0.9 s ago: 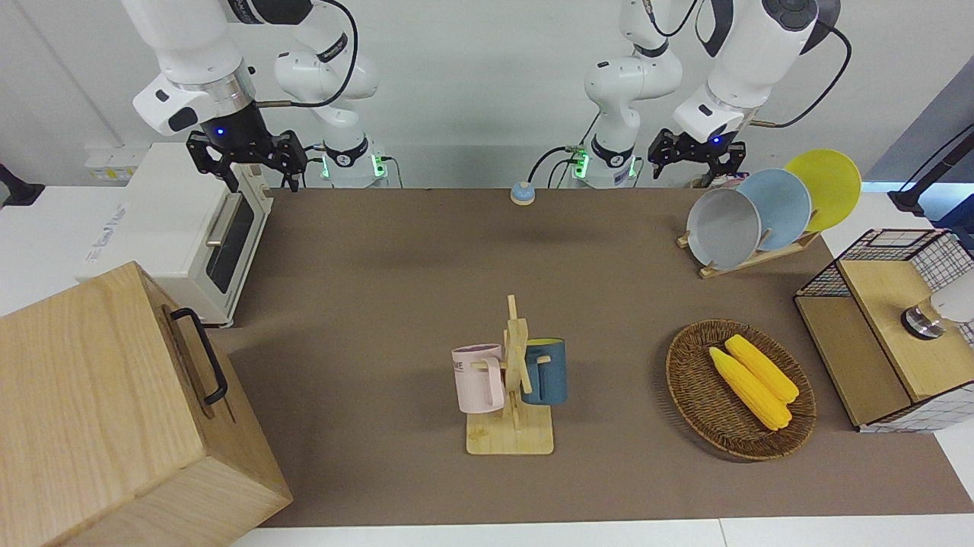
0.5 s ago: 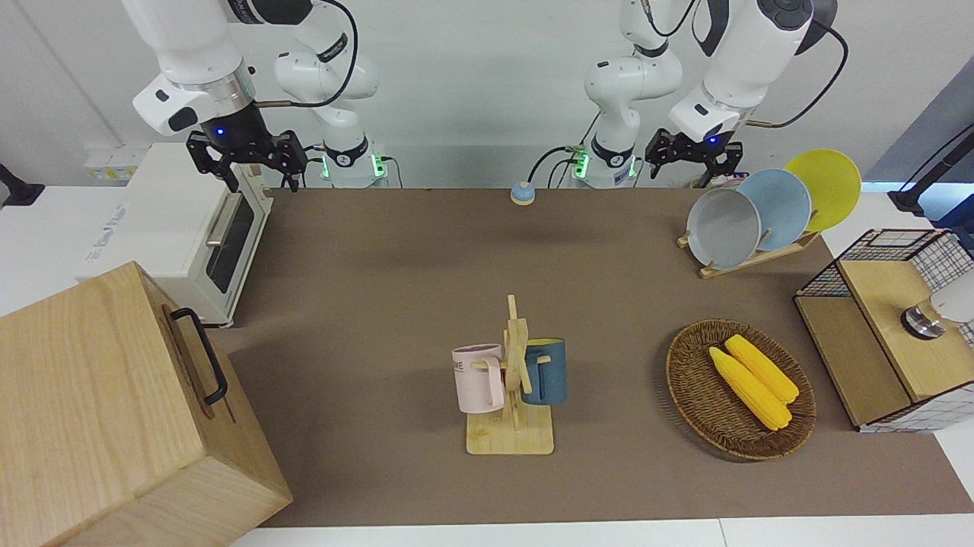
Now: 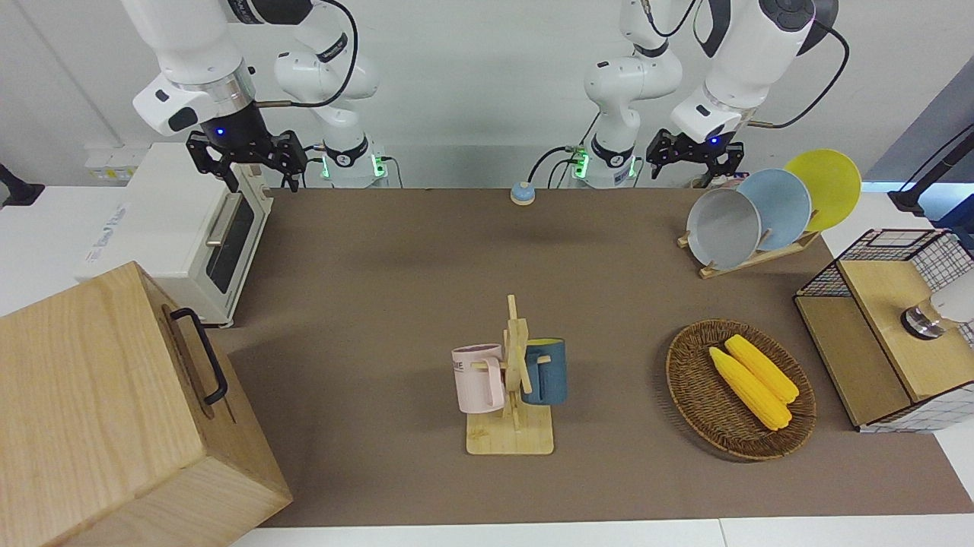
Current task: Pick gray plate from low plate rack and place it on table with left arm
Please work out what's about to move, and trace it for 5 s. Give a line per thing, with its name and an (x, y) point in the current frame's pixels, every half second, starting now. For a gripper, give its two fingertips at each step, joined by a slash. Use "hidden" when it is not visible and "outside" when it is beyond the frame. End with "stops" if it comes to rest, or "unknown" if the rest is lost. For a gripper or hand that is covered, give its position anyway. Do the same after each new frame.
robot's left gripper: (655, 177)/(701, 184) (673, 177)/(718, 183) (705, 175)/(751, 180) (726, 179)/(771, 181) (728, 197)/(770, 198) (723, 210)/(763, 210) (719, 215)/(759, 216) (725, 219)/(753, 219) (737, 220)/(741, 220) stops

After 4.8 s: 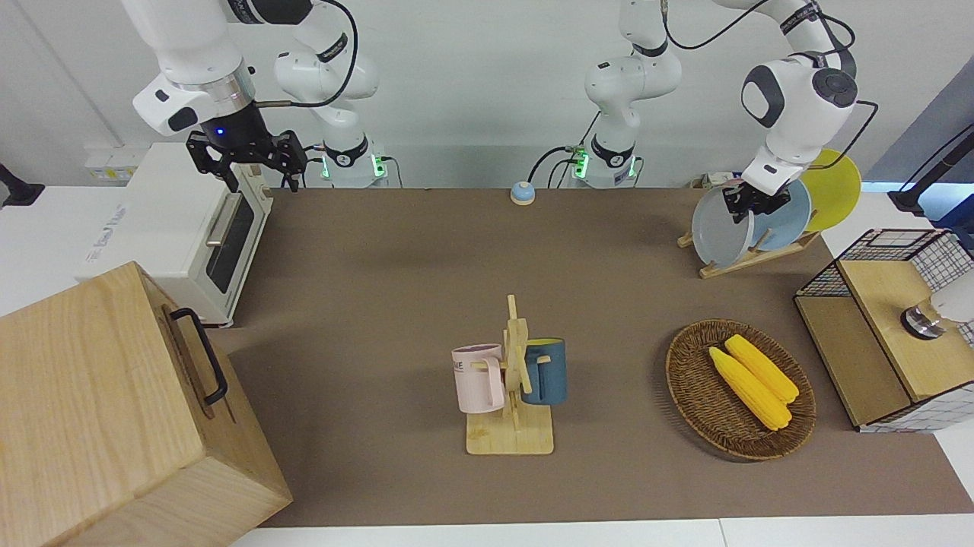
gray plate: (723, 225) (703, 212) (684, 199) (663, 190) (635, 201) (626, 212) (619, 224) (612, 236) (610, 242) (609, 248) (607, 254)
robot's left gripper: (736, 219)/(740, 219) (735, 200)/(738, 200) (718, 184)/(722, 184) (679, 184)/(683, 184) (654, 196)/(656, 196) (636, 210)/(639, 211) (631, 226)/(633, 227) (629, 236)/(632, 237) (625, 236)/(634, 239) (619, 235)/(650, 243) (623, 238)/(656, 247)

